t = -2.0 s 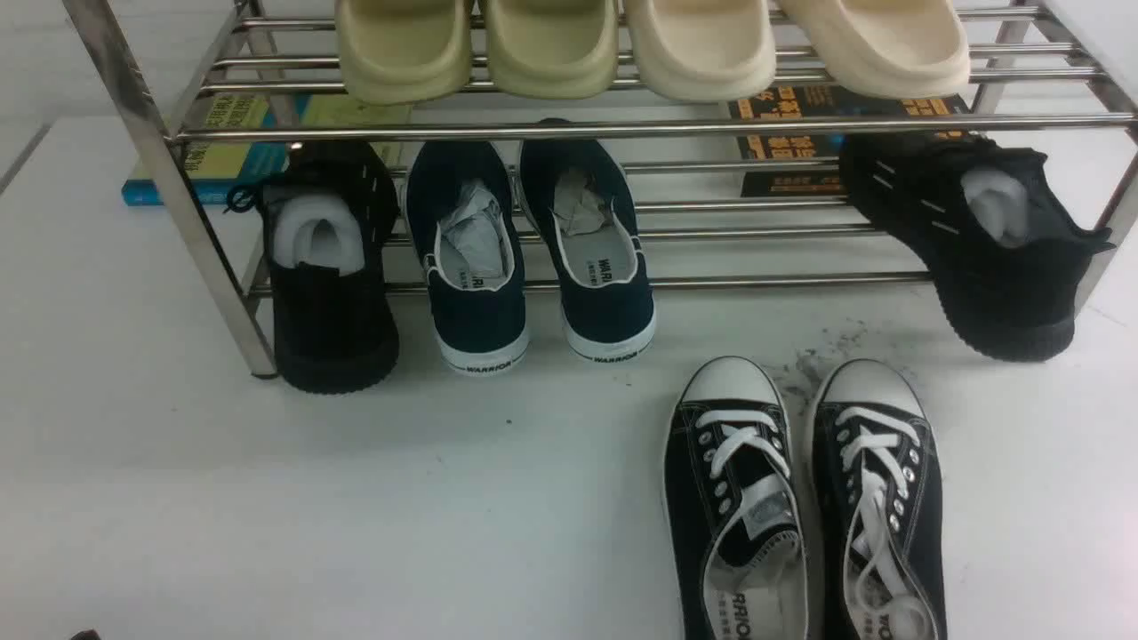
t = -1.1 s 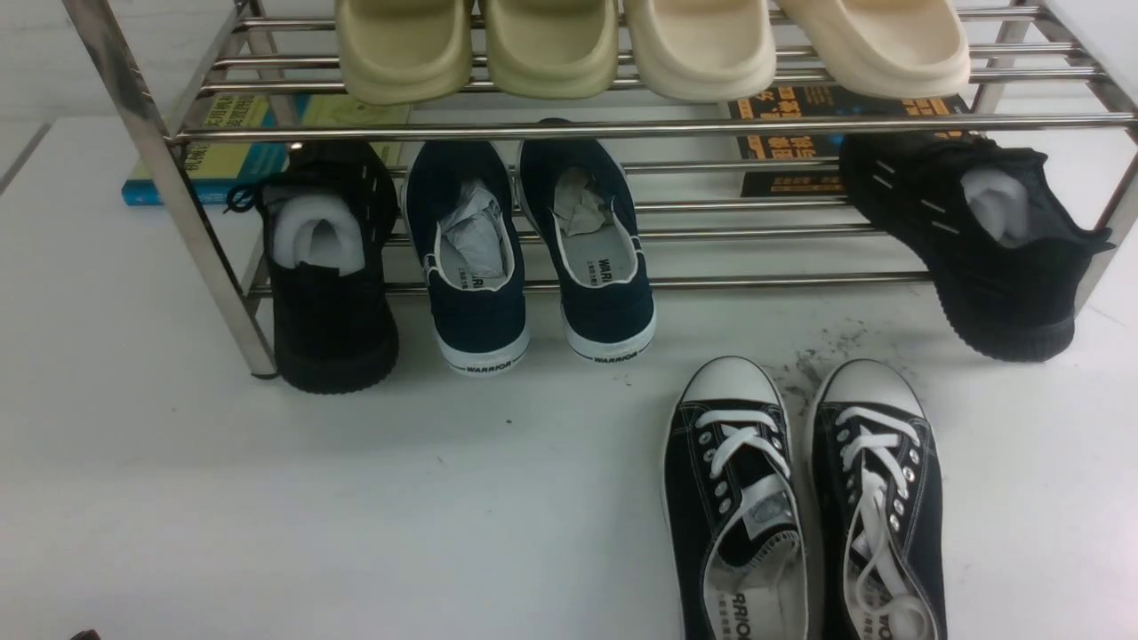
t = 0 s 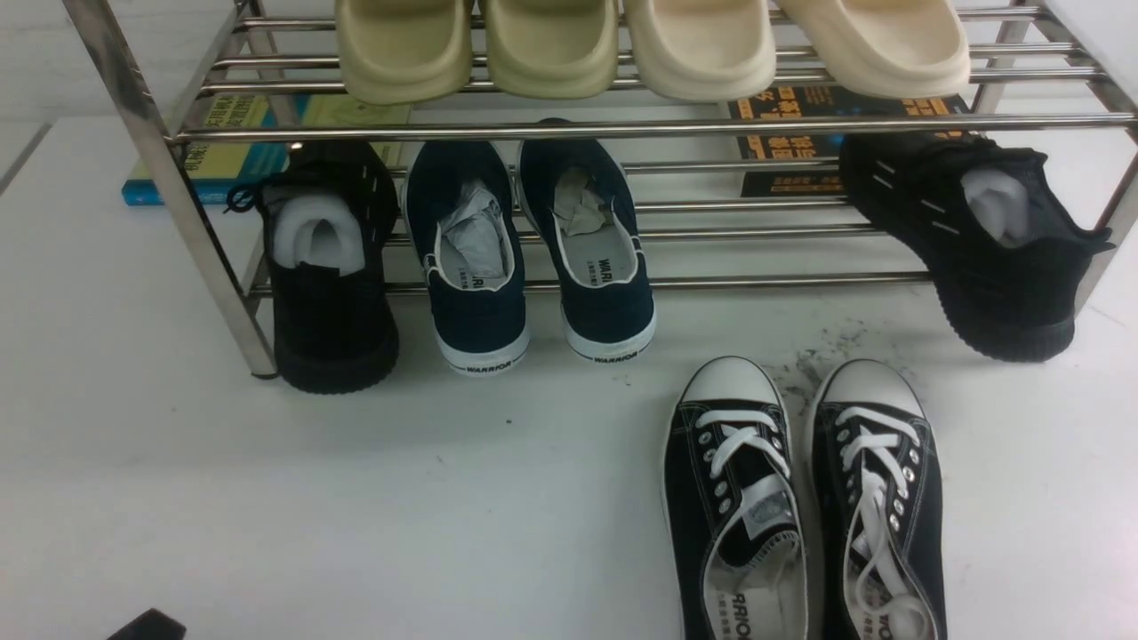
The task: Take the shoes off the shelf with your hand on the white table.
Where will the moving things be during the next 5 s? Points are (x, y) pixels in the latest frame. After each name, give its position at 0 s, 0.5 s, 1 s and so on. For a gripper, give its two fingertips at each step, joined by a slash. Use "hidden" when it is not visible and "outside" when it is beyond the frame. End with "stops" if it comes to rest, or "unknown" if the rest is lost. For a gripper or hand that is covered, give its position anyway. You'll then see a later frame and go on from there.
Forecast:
navy slip-on shoe: (468, 249) (468, 249) (468, 249) (468, 249) (468, 249) (468, 249) (467, 248) (459, 243) (435, 272) (414, 294) (440, 238)
navy slip-on shoe: (587, 240) (587, 240) (587, 240) (587, 240) (587, 240) (587, 240) (587, 240) (587, 249) (590, 291) (583, 307) (565, 262)
metal shoe rack: (631, 151) (631, 151) (631, 151) (631, 151) (631, 151) (631, 151) (631, 151) (627, 158) (605, 191) (593, 207) (605, 175)
olive green slipper: (404, 32) (404, 32) (404, 32) (404, 32) (404, 32) (404, 32) (404, 32) (399, 37) (374, 63) (357, 76) (374, 50)
olive green slipper: (549, 30) (549, 30) (549, 30) (549, 30) (549, 30) (549, 30) (549, 30) (544, 36) (520, 62) (505, 76) (520, 50)
cream slipper: (699, 32) (699, 32) (699, 32) (699, 32) (699, 32) (699, 32) (699, 32) (696, 36) (681, 55) (668, 66) (676, 47)
cream slipper: (878, 30) (878, 30) (878, 30) (878, 30) (878, 30) (878, 30) (878, 30) (876, 32) (863, 43) (853, 49) (857, 38)
all-black knit sneaker: (327, 263) (327, 263) (327, 263) (327, 263) (327, 263) (327, 266) (327, 268) (323, 281) (308, 354) (295, 383) (304, 315)
robot's left gripper: outside/(155, 632) (160, 623)/(155, 593) (146, 494)/(148, 492) (306, 338)/(339, 322) (383, 254)/(437, 238) (405, 254)/(455, 242) (421, 286)/(459, 277) (435, 244)/(440, 242) (383, 286)/(389, 285) (351, 278)/(357, 277) (402, 205)/(407, 205)

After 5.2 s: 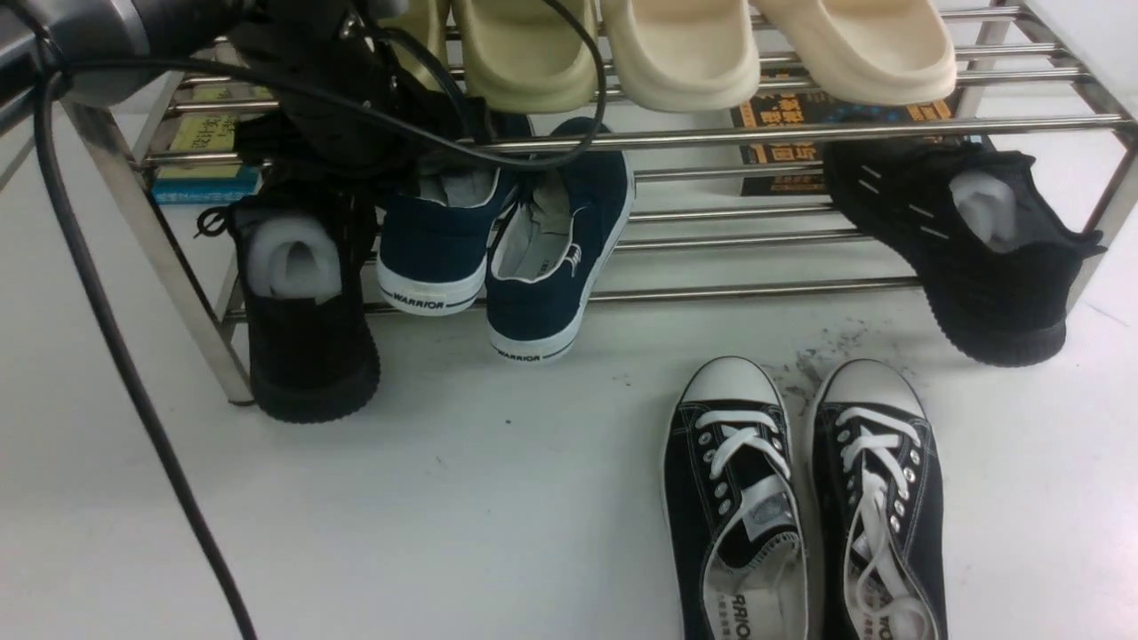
navy slip-on shoe: (450, 215) (420, 188) (425, 203) (426, 216) (419, 261) (409, 331) (380, 416) (352, 500) (408, 550) (436, 552) (439, 550)
all-black knit sneaker: (308, 288) (299, 260) (298, 265) (296, 276) (295, 288) stops
robot's left gripper: (404, 193)/(410, 192) (371, 166)/(376, 165) (382, 205)/(387, 205) (382, 194)/(388, 193) (368, 324)/(374, 324) (368, 323)/(374, 323) (323, 322)/(330, 321) (278, 482)/(285, 481) (349, 588)/(356, 587) (367, 622)/(375, 620) (374, 621)/(389, 617)

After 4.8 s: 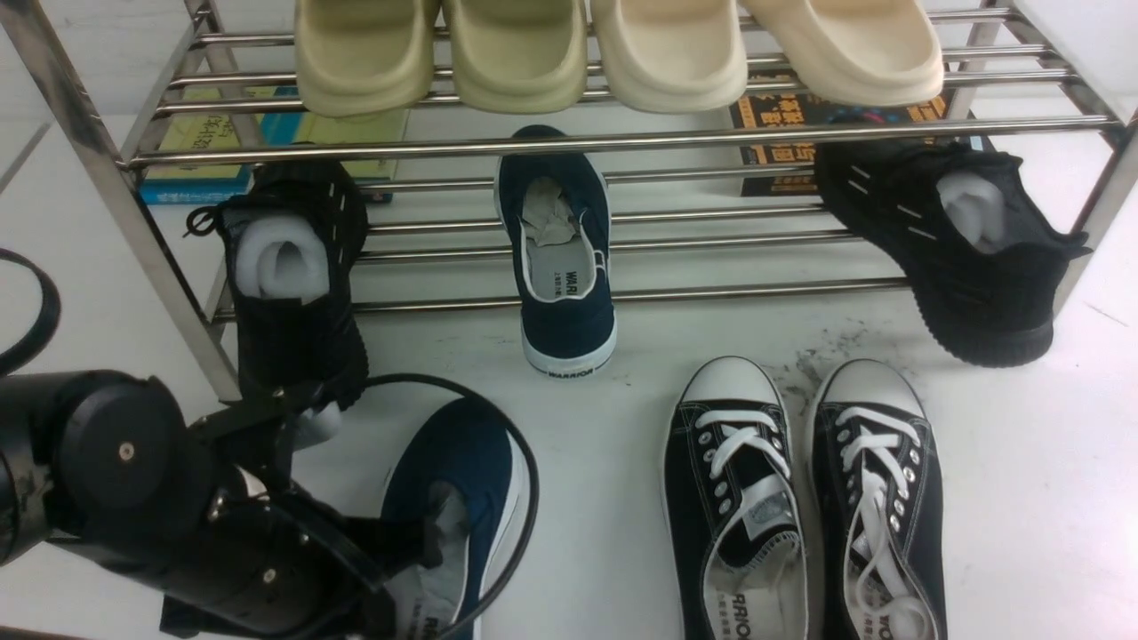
navy slip-on shoe: (557, 251) (557, 251) (557, 251) (557, 251) (557, 251) (556, 255) (551, 277) (557, 319) (625, 426) (627, 504) (626, 564)
olive green slipper: (366, 44) (366, 44) (366, 44) (366, 44) (365, 38) (362, 20) (385, 82) (364, 157) (356, 167) stops
olive green slipper: (516, 41) (516, 41) (516, 41) (516, 41) (516, 41) (518, 40) (510, 33) (509, 11) (541, 82) (581, 131) (613, 171)
all-black knit sneaker: (295, 290) (295, 290) (295, 290) (295, 290) (295, 290) (294, 294) (289, 318) (286, 327) stops
robot's left gripper: (375, 622)/(385, 619) (350, 620)/(398, 608) (338, 443)/(405, 428) (411, 333)/(473, 317) (482, 273)/(535, 258) (507, 285)/(549, 271) (527, 291)/(530, 290) (508, 323)/(512, 321) (564, 424)/(569, 423) (590, 483)/(596, 483) (582, 595)/(587, 595)

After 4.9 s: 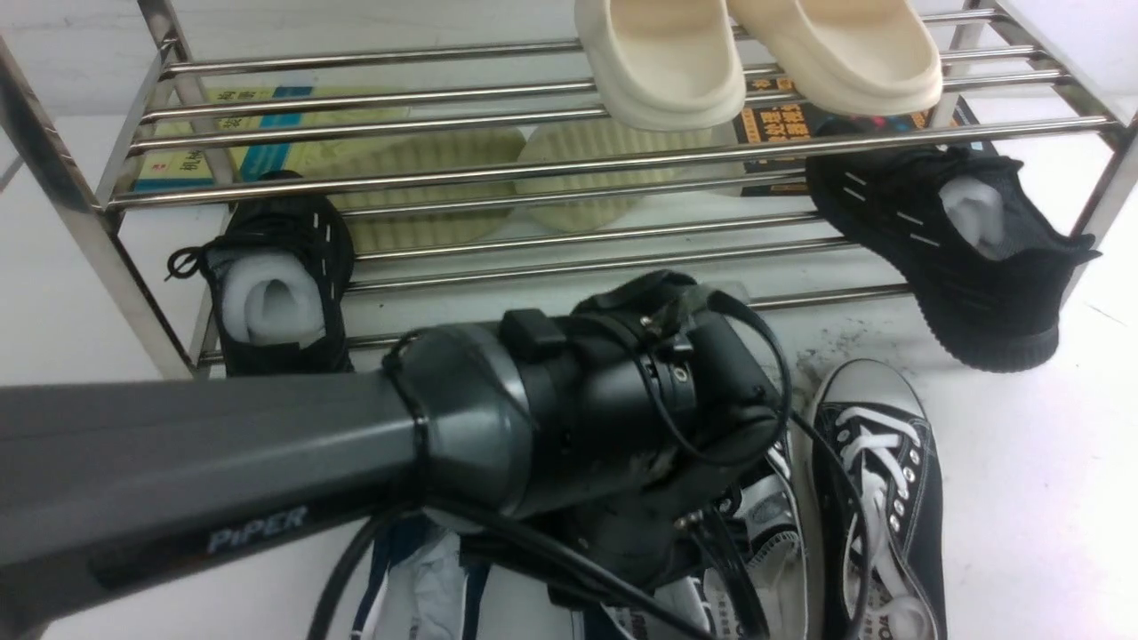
navy slip-on shoe: (629, 567) (613, 554) (601, 547) stops
metal shoe rack: (589, 183) (589, 183) (589, 183) (589, 183) (589, 180) (588, 165) stops
olive green slipper: (356, 167) (356, 167) (356, 167) (356, 167) (358, 165) (372, 156) (386, 154) (405, 156) stops
all-black knit sneaker: (286, 327) (286, 327) (286, 327) (286, 327) (288, 319) (287, 291) (284, 281) stops
robot's left gripper: (582, 587)/(587, 587) (584, 591)/(608, 592) (622, 421)/(652, 425) (204, 312)/(204, 312) (76, 278)/(76, 278) (149, 232)/(151, 232) (162, 149)/(164, 149) (91, 217)/(94, 217) (59, 558)/(63, 558) (228, 620)/(231, 619) (153, 593)/(159, 593)

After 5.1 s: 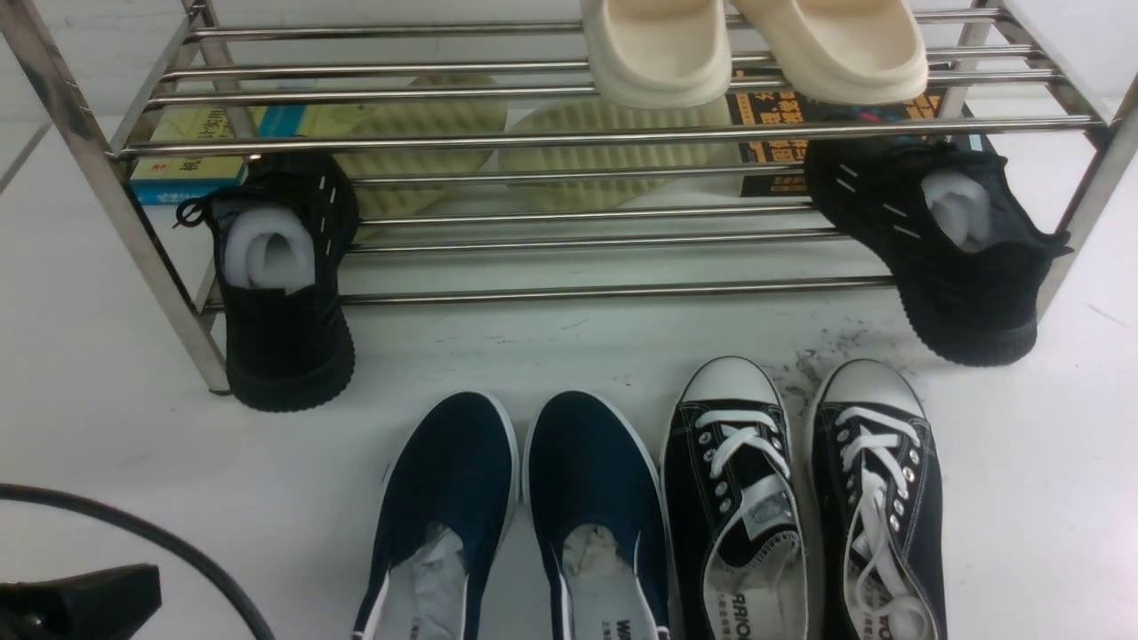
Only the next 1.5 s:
robot's left gripper: (139, 589)/(147, 589) (80, 605)/(91, 605) outside outside

